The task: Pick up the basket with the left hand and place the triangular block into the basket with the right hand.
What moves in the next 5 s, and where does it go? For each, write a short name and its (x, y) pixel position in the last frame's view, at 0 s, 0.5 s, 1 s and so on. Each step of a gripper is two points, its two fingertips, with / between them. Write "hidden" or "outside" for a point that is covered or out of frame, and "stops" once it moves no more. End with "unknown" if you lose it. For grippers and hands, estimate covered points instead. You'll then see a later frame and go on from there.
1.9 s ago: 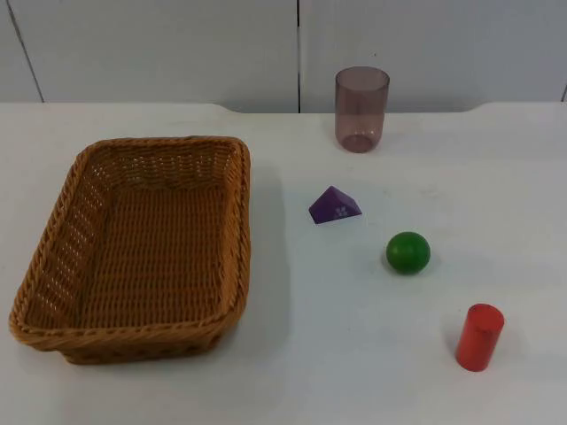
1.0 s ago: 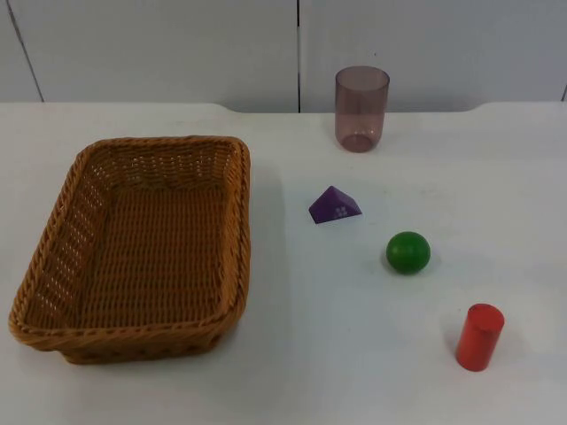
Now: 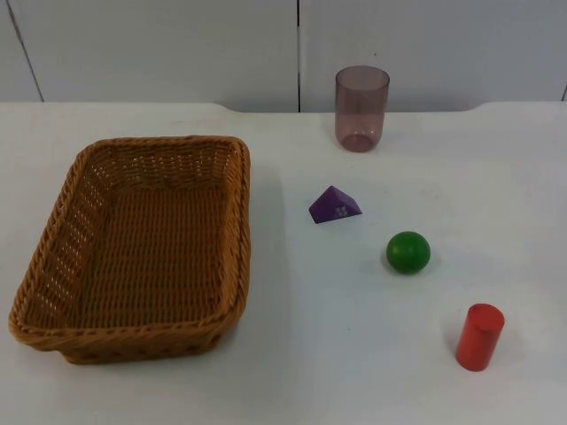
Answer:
brown wicker basket: (139, 250) (139, 250) (139, 250) (146, 252) (141, 253) (147, 274) (144, 296) (137, 308) stops
left gripper: outside (35, 173)/(0, 179) (90, 206)/(6, 212) (90, 235)/(43, 234) (81, 233)/(53, 228) (76, 266)/(42, 262) (70, 292)/(35, 287) (65, 302)/(31, 297) stops
right gripper: outside outside outside outside outside outside outside outside (442, 104)/(434, 92) (400, 169)/(394, 157) (377, 190)/(373, 172)

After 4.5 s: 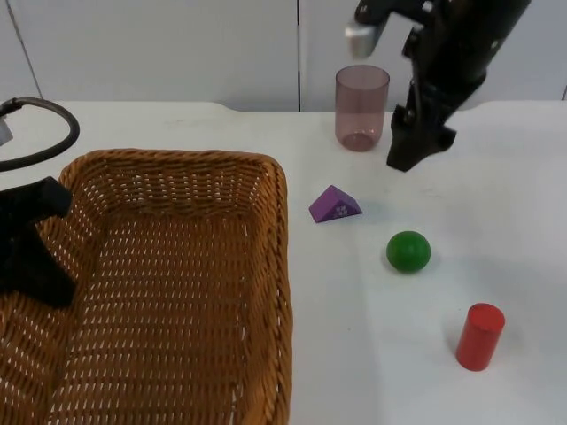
brown wicker basket: (139, 308) (139, 308) (140, 308) (140, 307) (139, 306) (138, 304) (140, 301) (141, 297) (142, 294) (143, 293) (147, 289)
purple triangular block: (334, 205) (334, 205) (334, 205) (348, 180) (382, 117) (416, 53) (505, 95) (396, 126) (244, 186) (208, 235) (205, 256)
left gripper: (66, 302)/(33, 297) (67, 302)/(33, 297) (67, 303)/(33, 297) (67, 302)/(34, 297) (67, 301)/(33, 295) (66, 299)/(33, 294) (68, 298)/(34, 293) (70, 295)/(36, 291) (71, 294)/(37, 290) (71, 293)/(38, 289) (75, 291)/(41, 287)
right gripper: (400, 169)/(394, 157) (377, 190)/(373, 172) (355, 211)/(353, 187) (352, 196)/(353, 172) (379, 128)/(384, 110) (407, 60)/(415, 48) (496, 104)/(503, 89) (388, 137)/(395, 120) (237, 199)/(245, 180) (212, 171)/(200, 139) (266, 35)/(250, 0)

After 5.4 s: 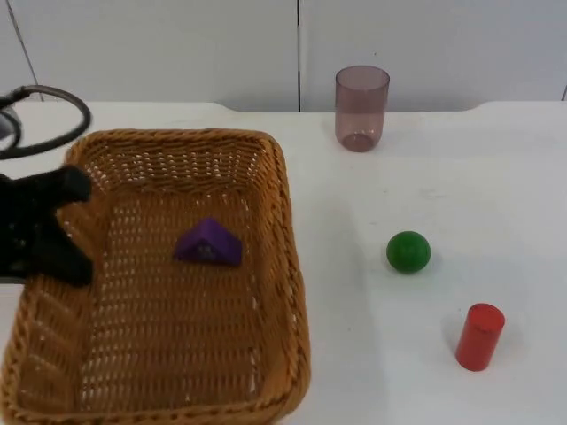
brown wicker basket: (163, 275) (207, 283) (233, 287) stops
purple triangular block: (208, 243) (248, 251) (272, 256) stops
left gripper: (86, 281)/(55, 278) (141, 283)/(114, 281) (163, 250)/(111, 259) (148, 199)/(54, 223) outside outside outside outside outside outside outside

